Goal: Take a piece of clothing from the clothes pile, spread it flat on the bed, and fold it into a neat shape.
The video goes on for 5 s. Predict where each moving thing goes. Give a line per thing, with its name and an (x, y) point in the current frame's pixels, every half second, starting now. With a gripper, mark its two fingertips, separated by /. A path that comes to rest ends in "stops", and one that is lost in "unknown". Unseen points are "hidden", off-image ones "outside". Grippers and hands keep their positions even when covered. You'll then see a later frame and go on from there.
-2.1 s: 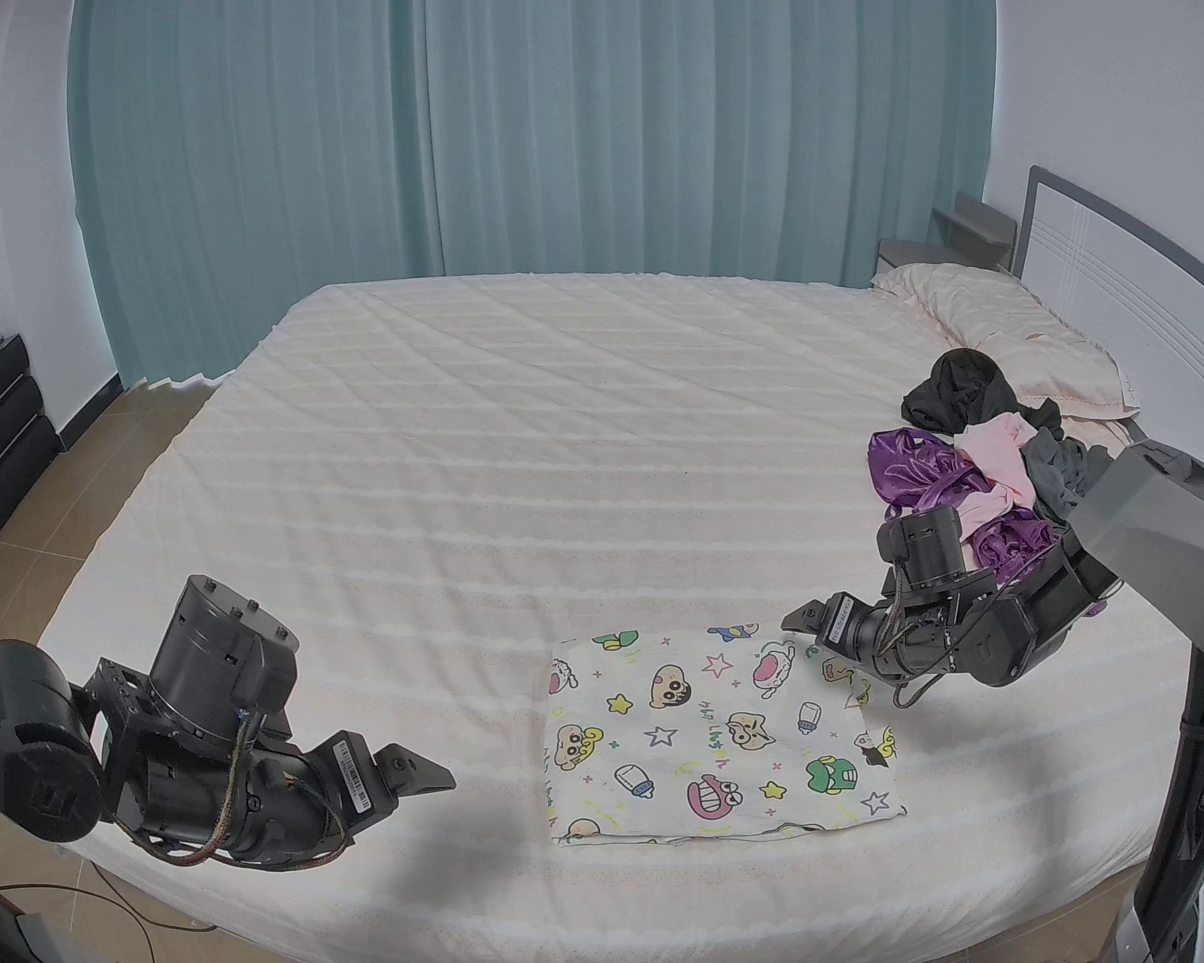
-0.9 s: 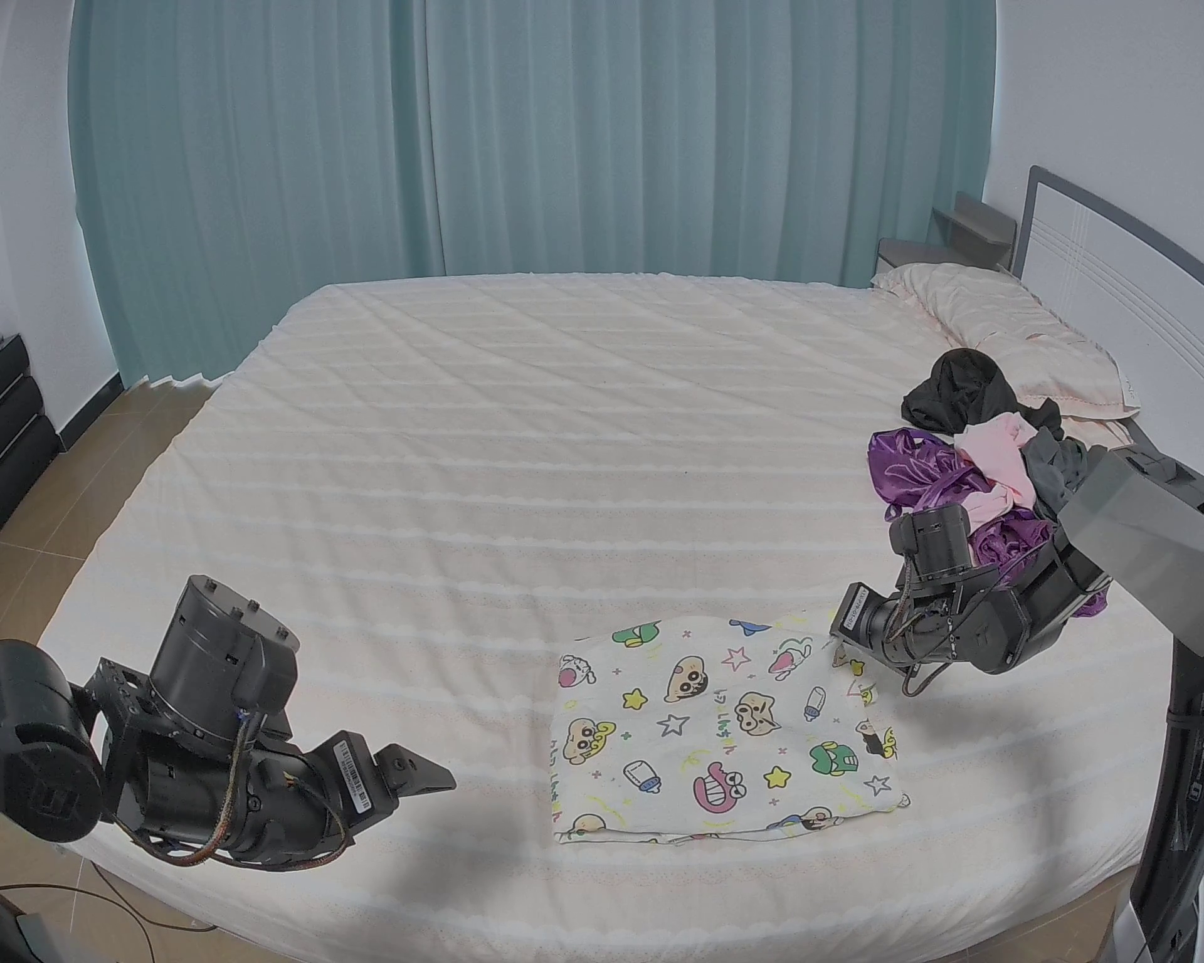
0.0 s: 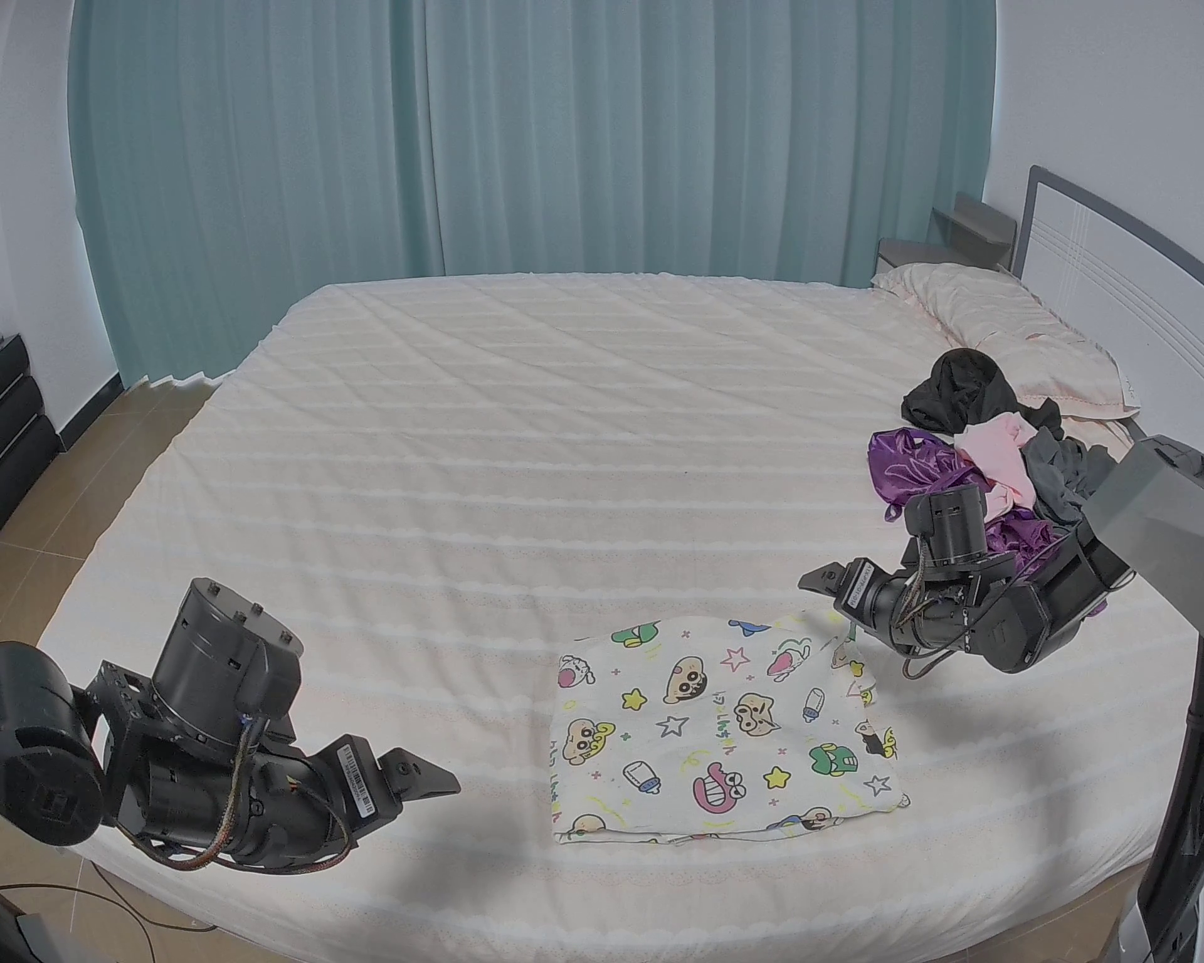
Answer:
robot's left gripper: (355, 840)/(453, 788) (355, 840)/(453, 788) (355, 843)/(452, 792) (354, 844)/(452, 793) (353, 842)/(451, 791) (363, 828)/(461, 774) (447, 753)/(541, 702) (520, 736)/(611, 700) (546, 752)/(636, 719) (593, 742)/(609, 736) (593, 731)/(600, 728)
robot's right gripper: (804, 583)/(867, 627) (755, 598)/(822, 637) (764, 621)/(830, 659) (776, 628)/(809, 649) (806, 621)/(809, 623) (835, 614)/(838, 616) (856, 668)/(923, 697) (831, 697)/(897, 721) (794, 704)/(860, 730) (790, 722)/(802, 727) (789, 714)/(794, 717)

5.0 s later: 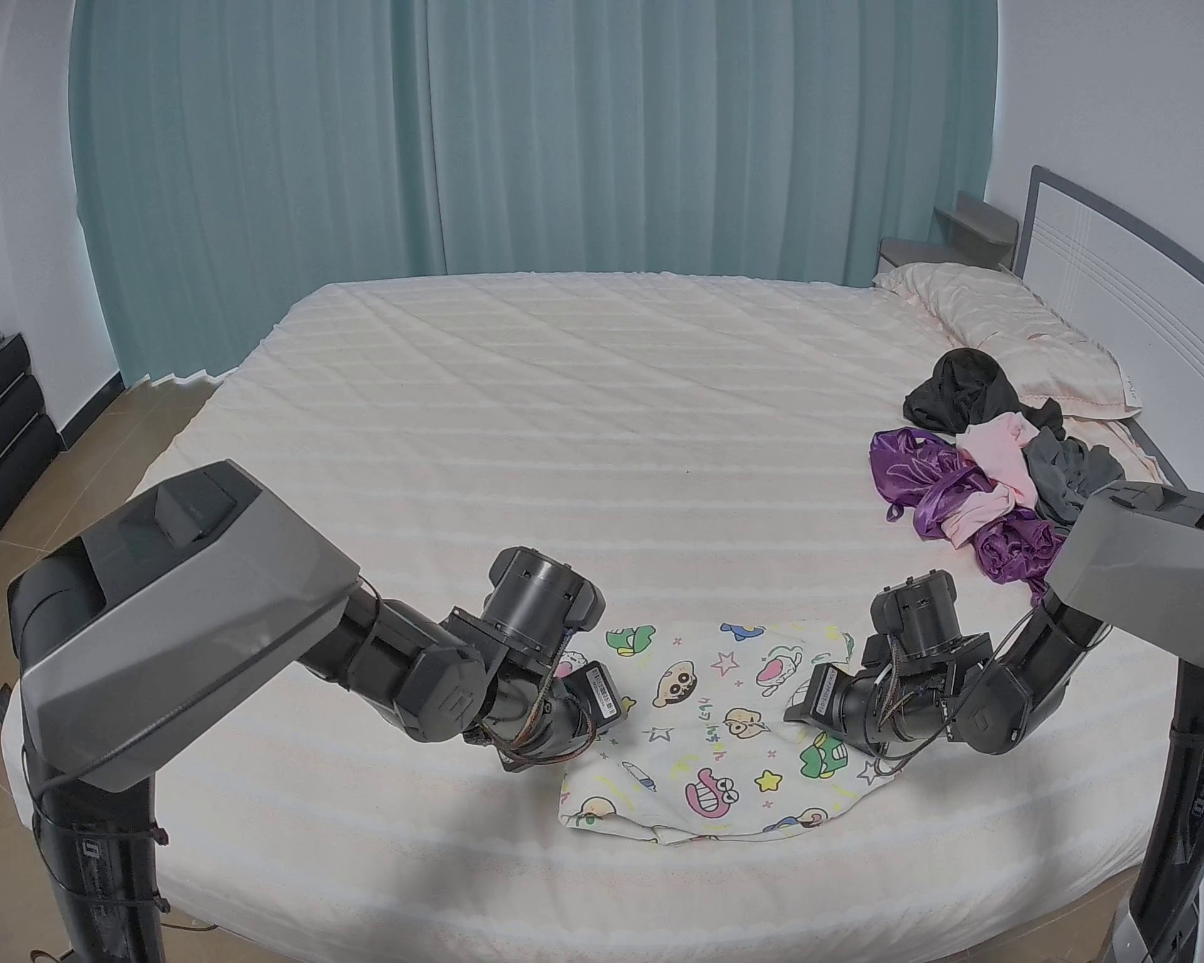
white cartoon-print garment: (717, 730) (713, 730) (718, 731) (724, 735) (714, 750) stops
robot's left gripper: (593, 731)/(600, 728) (592, 720)/(600, 716) (600, 724)/(607, 720) (597, 728)/(605, 724) (562, 762)/(609, 740) (517, 781)/(611, 737) (526, 758)/(620, 708) (524, 748)/(617, 696) (559, 737)/(645, 675) (566, 770)/(648, 709) (549, 770)/(625, 702)
robot's right gripper: (789, 714)/(794, 717) (794, 705)/(799, 708) (806, 702)/(810, 705) (809, 700)/(814, 703) (801, 701)/(834, 720) (832, 754)/(900, 768) (851, 779)/(890, 786) (882, 795)/(885, 795) (861, 788)/(918, 796) (835, 644)/(899, 672) (766, 629)/(832, 657)

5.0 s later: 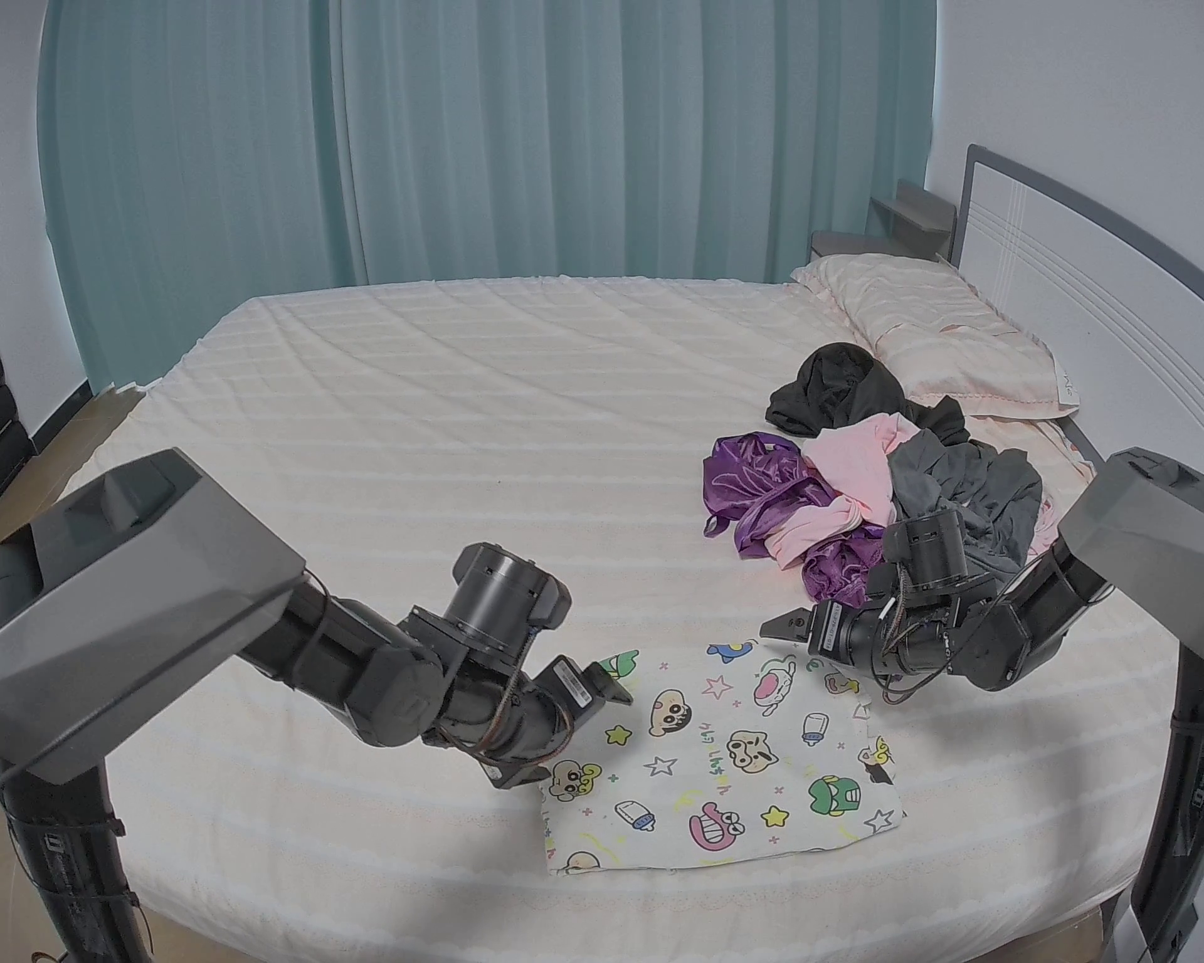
robot's left gripper: (549, 770)/(625, 702) (518, 758)/(594, 686) (510, 757)/(587, 686) (493, 744)/(569, 672) (367, 622)/(452, 540) (76, 574)/(152, 516) outside outside/(57, 766) (64, 791)/(154, 842) (23, 788)/(106, 810) (94, 807)/(173, 860)
robot's right gripper: (766, 629)/(832, 657) (774, 633)/(840, 660) (824, 636)/(826, 637) (846, 621)/(854, 625) (921, 543)/(983, 586) (1097, 576)/(1151, 600) (1172, 734)/outside (1141, 799)/outside (1148, 796)/(1190, 768) (1125, 820)/(1191, 763) (1135, 809)/(1193, 774)

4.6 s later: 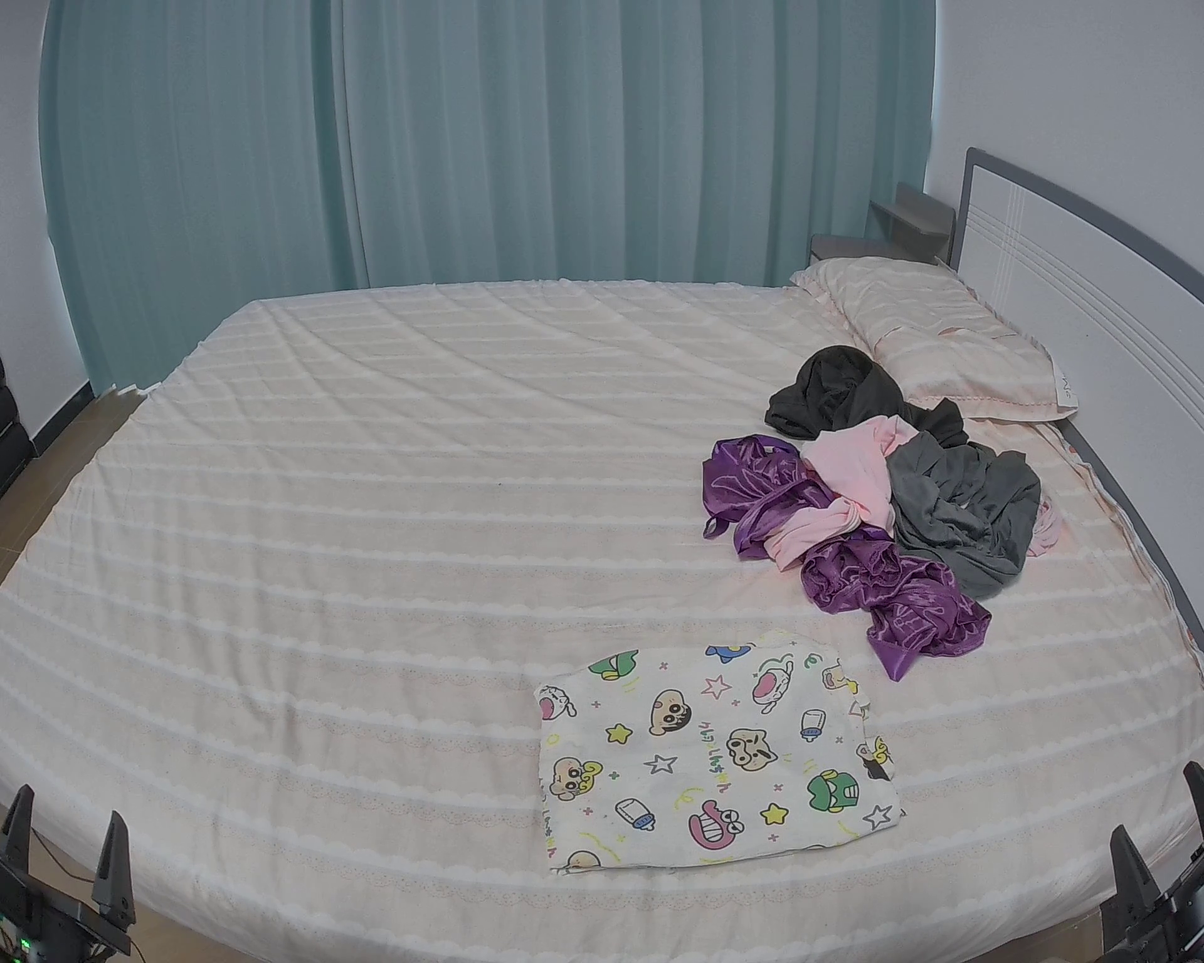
robot's left gripper: (30, 789)/(114, 815) (83, 804)/(158, 845) (79, 798)/(168, 855) (52, 791)/(142, 833) (57, 803)/(143, 844) stops
robot's right gripper: (1122, 823)/(1188, 765) (1138, 806)/(1193, 776) (1115, 831)/(1189, 762) (1130, 812)/(1195, 767) stops

